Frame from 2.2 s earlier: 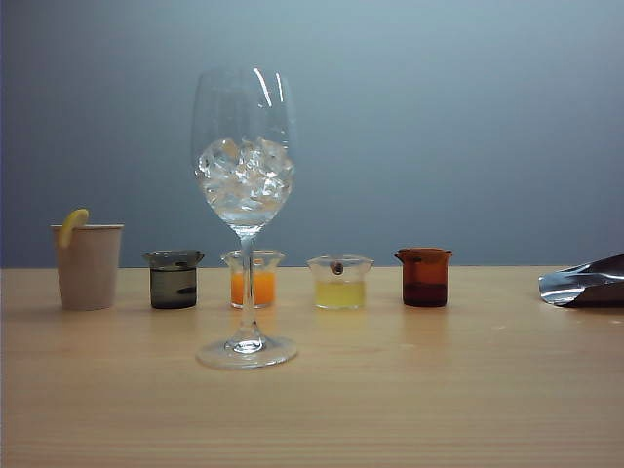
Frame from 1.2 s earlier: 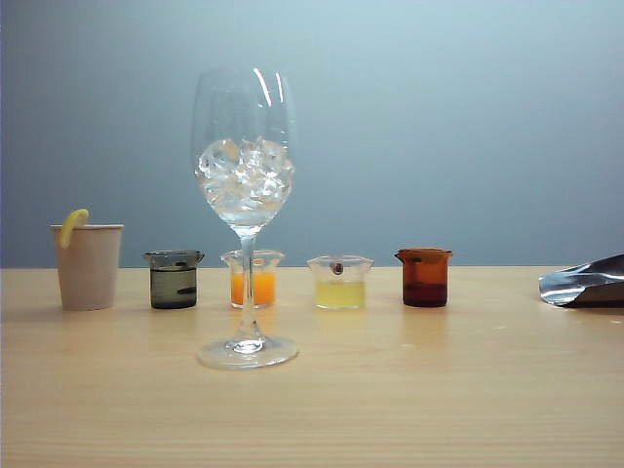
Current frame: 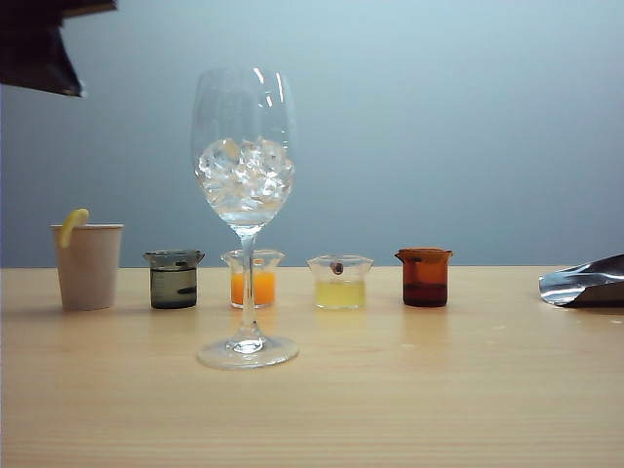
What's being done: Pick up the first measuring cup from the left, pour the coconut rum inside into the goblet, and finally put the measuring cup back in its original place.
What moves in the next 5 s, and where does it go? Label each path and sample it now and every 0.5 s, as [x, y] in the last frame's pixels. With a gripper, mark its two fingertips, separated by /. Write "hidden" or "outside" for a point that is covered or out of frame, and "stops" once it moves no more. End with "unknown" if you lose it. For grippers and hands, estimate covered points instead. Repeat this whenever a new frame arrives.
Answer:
robot's left gripper: [70, 85]/[75, 85] [93, 171]/[97, 170] [133, 247]/[137, 246] [150, 269]/[154, 268] [114, 278]/[188, 270] [130, 286]/[202, 281] [125, 297]/[196, 291] [135, 287]/[204, 281] stops

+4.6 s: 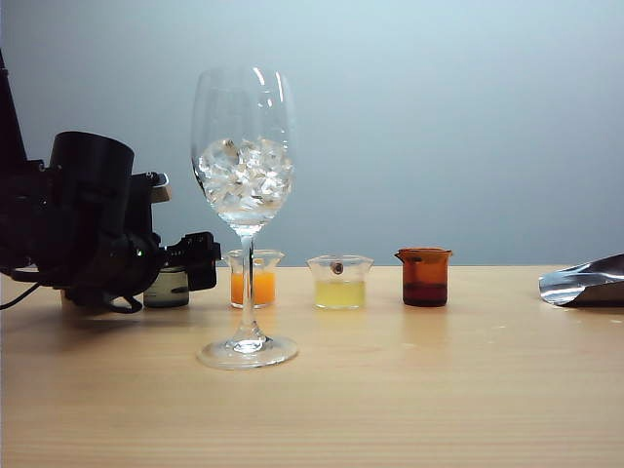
smoky gray glass measuring cup: [166, 278] [165, 278] [166, 276] [169, 274] [177, 269] [184, 223] [181, 161] [174, 120] [169, 108] [188, 90] [204, 73]
robot's left gripper: [138, 285]/[206, 276] [139, 287]/[206, 278] [148, 283]/[198, 277] [155, 279]/[193, 274] [167, 276]/[204, 273] [177, 240]/[213, 238] [168, 145]/[205, 142] [171, 132]/[206, 129] [170, 114]/[202, 114] [190, 97]/[219, 96] [208, 80]/[235, 83]

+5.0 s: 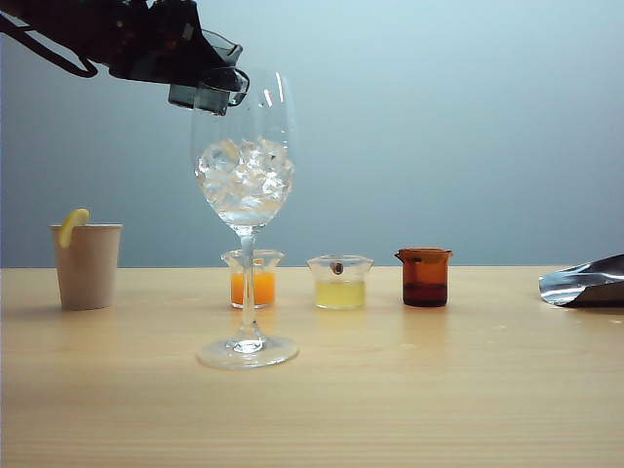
smoky gray glass measuring cup: [205, 72] [216, 51] [219, 47] [223, 44] [226, 38] [228, 34] [229, 35] [229, 36] [228, 37] [226, 39] [224, 41]
robot's left gripper: [209, 79]/[235, 82] [223, 52]/[246, 58] [229, 44]/[249, 58] [231, 40]/[248, 59] [234, 26]/[249, 49] [238, 17]/[252, 46] [239, 18]/[250, 51] [240, 21]/[248, 57] [240, 20]/[247, 59] [239, 24]/[243, 67] [235, 27]/[238, 72]

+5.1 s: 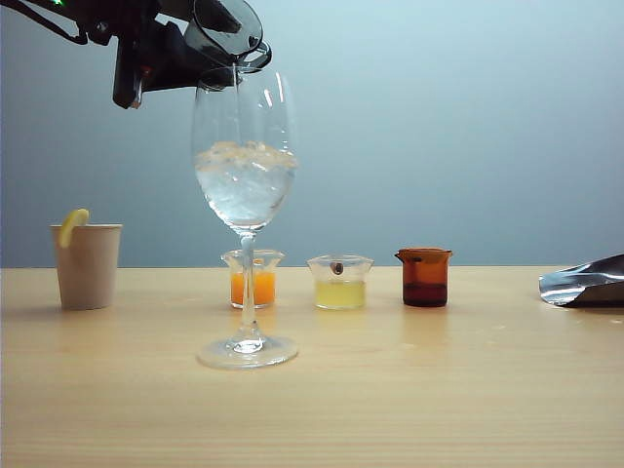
smoky gray glass measuring cup: [223, 41] [235, 39] [231, 46] [230, 46] [216, 46] [193, 107] [177, 178] [181, 218] [181, 251] [181, 273] [183, 277]
lemon slice: [73, 227] [73, 227] [73, 227] [73, 227] [73, 227] [73, 227] [73, 227] [72, 229] [78, 270] [83, 292] [83, 292]
robot's left gripper: [236, 26]/[237, 73] [255, 21]/[250, 73] [253, 35]/[243, 88] [252, 36]/[242, 89] [231, 25]/[248, 54] [167, 106]/[194, 114] [181, 181]/[212, 184] [177, 225]/[210, 224] [175, 270]/[208, 268] [177, 277]/[210, 275] [180, 281]/[214, 276]

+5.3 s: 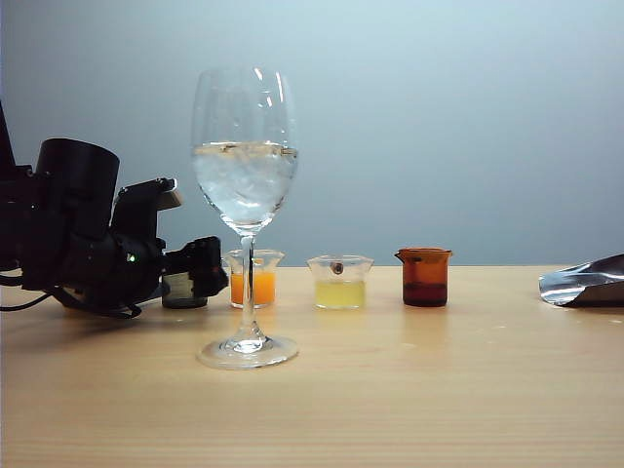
robot's left gripper: [167, 291]/[228, 282] [168, 269]/[227, 260] [161, 290]/[222, 278] [152, 283]/[215, 270] [155, 247]/[186, 238] [85, 62]/[89, 61] outside outside outside outside outside
robot's right gripper: outside outside outside outside outside outside outside [472, 45]/[472, 45] [546, 68]/[546, 68] [597, 134]/[597, 134] [608, 179]/[612, 181]

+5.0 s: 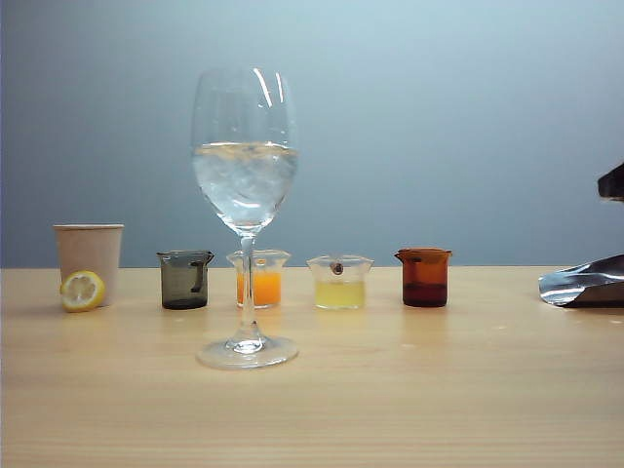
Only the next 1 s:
robot's right gripper: [607, 179]/[612, 181] [608, 179]/[613, 181] outside

